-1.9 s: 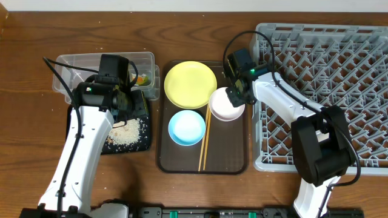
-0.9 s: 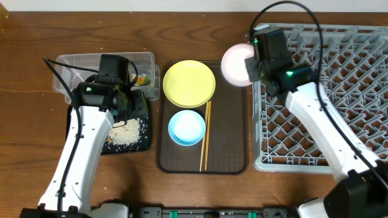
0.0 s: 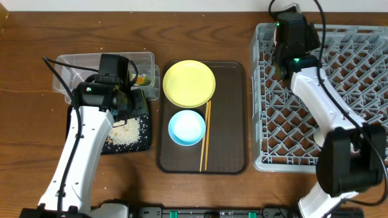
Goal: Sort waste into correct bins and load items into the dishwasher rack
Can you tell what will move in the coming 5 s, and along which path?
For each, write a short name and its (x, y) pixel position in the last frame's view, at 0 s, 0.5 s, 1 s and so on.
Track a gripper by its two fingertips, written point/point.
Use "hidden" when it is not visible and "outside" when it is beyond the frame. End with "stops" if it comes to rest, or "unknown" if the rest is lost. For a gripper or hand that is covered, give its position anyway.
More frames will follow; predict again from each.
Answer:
pink bowl: (287, 34) (289, 37) (287, 42) (289, 39) (291, 35) (295, 36) (289, 39) (280, 49) (275, 55) (273, 56) (272, 57)
robot's left gripper: (126, 110)/(144, 106) (126, 110)/(144, 106) (126, 110)/(144, 106) (126, 110)/(144, 106) (126, 110)/(144, 106) (126, 110)/(144, 106) (126, 110)/(144, 106) (126, 110)/(144, 106) (126, 110)/(144, 106) (123, 113)/(141, 109) (109, 118)/(127, 112)
robot's right gripper: (309, 31)/(309, 31) (304, 37)/(304, 37) (301, 44)/(301, 44) (302, 34)/(302, 34) (302, 37)/(302, 37) (310, 36)/(310, 36) (298, 44)/(298, 44) (287, 60)/(287, 60) (272, 73)/(279, 72) (237, 71)/(258, 69) (198, 110)/(215, 103)

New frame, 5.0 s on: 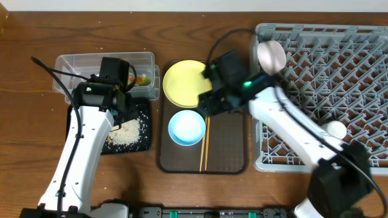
light blue bowl: (187, 128) (188, 128) (196, 122) (252, 66) (335, 30) (336, 44) (324, 50) (321, 51) hidden hidden (302, 58)
robot's right gripper: (198, 110)/(215, 103) (203, 126)/(208, 124) (213, 118)/(213, 118) (277, 64)/(277, 64) (351, 29)/(351, 29) (348, 41)/(348, 41) (332, 51)/(333, 50) (303, 73)/(307, 73) (292, 76)/(301, 76) (264, 64)/(288, 63) (214, 87)/(232, 83)

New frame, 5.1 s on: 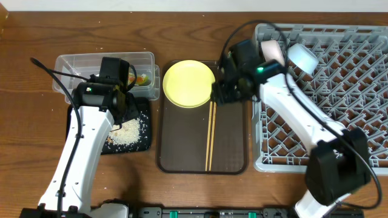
wooden chopstick: (213, 136) (213, 136) (213, 136) (215, 136) (221, 137) (234, 131) (250, 123) (265, 115) (266, 109) (266, 109) hidden
robot's right gripper: (213, 98)/(228, 95) (208, 123)/(225, 122) (214, 132)/(230, 132) (213, 134)/(228, 133) (222, 135)/(222, 135) (225, 130)/(225, 130) (267, 106)/(267, 106) (264, 108)/(275, 108) (249, 95)/(262, 93) (238, 104)/(249, 101) (263, 122)/(272, 120)

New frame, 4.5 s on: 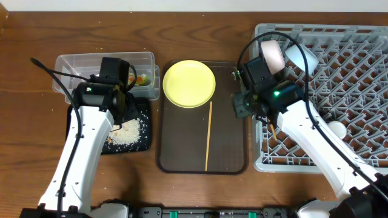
wooden chopstick: (266, 109) hidden hidden hidden hidden hidden hidden hidden hidden (267, 119) (267, 119)
robot's right gripper: (238, 104)/(249, 101) (263, 122)/(272, 120) (267, 129)/(276, 128) (269, 135)/(278, 134) (270, 135)/(277, 135) (271, 138)/(278, 137) (273, 138)/(275, 138) (275, 139)/(275, 139) (274, 140)/(276, 140) (262, 137)/(281, 136) (223, 105)/(238, 103)

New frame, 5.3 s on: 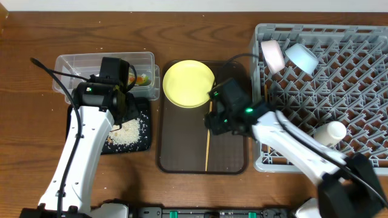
wooden chopstick: (209, 136) (216, 137) (224, 136) (229, 135) (250, 116) (264, 115) (269, 118) stops
yellow plate: (189, 84) (189, 84) (189, 84) (189, 84) (189, 84) (189, 84) (189, 84) (189, 84) (189, 84) (221, 83) (261, 81)
robot's right gripper: (206, 124)/(222, 119) (209, 135)/(222, 133) (223, 136)/(229, 136) (228, 137)/(228, 137) (249, 112)/(249, 112) (268, 116)/(274, 115) (262, 114)/(277, 113) (230, 75)/(246, 72) (207, 83)/(220, 81) (215, 93)/(215, 93) (255, 72)/(255, 72)

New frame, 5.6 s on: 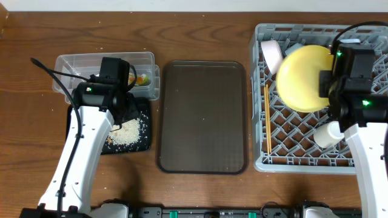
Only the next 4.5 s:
yellow plate: (309, 79) (309, 84) (309, 89) (310, 94) stops
robot's left gripper: (108, 119)/(130, 111) (108, 119)/(130, 111) (108, 119)/(130, 111) (109, 114)/(135, 106) (119, 131)/(147, 126) (118, 138)/(149, 136) stops
robot's right gripper: (346, 74)/(346, 74) (356, 79)/(356, 79) (321, 81)/(341, 81) (291, 79)/(320, 80) (281, 106)/(313, 110) (283, 124)/(317, 128) (284, 126)/(317, 131) (285, 126)/(318, 131) (291, 122)/(326, 124) (287, 121)/(320, 121)

